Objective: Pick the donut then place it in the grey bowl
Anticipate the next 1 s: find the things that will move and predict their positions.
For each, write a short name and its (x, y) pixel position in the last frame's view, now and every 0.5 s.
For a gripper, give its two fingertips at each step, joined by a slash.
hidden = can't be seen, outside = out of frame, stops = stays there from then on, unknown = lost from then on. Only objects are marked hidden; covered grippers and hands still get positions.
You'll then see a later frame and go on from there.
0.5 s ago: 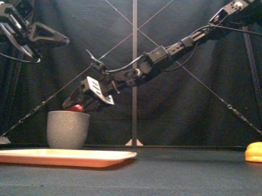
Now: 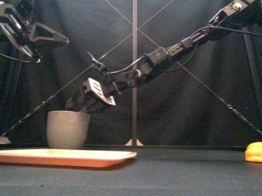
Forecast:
left gripper: (69, 41)/(68, 43) (68, 43)/(66, 46) (66, 47)/(65, 49)
right gripper: (65, 110)/(77, 115) (100, 93)/(109, 100) (135, 80)/(140, 90)

